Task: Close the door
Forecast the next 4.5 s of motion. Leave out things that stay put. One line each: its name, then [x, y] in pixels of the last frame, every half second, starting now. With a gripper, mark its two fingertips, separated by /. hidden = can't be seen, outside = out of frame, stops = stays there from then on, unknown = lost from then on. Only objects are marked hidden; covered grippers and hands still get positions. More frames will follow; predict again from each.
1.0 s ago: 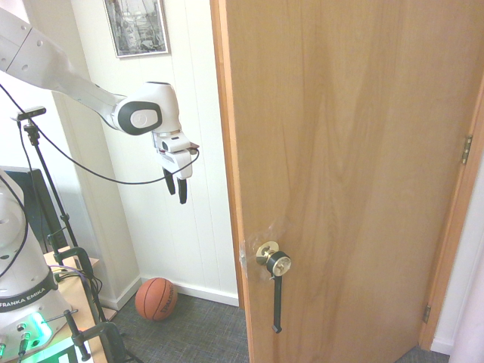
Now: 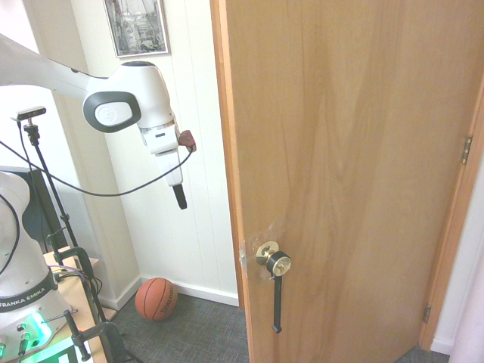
wooden door: [345, 174] [345, 174] [345, 174] [345, 174] [345, 174] [337, 172] [335, 167] [341, 159] [345, 156] [346, 156]
gripper: [185, 207]/[182, 192] [183, 232]/[184, 210] [194, 272]/[200, 240] [240, 272]/[244, 236] [272, 257]/[269, 226] [274, 231]/[266, 208] [267, 172]/[258, 160] [255, 142]/[247, 135] [244, 133]/[236, 127] [232, 125]/[223, 120]

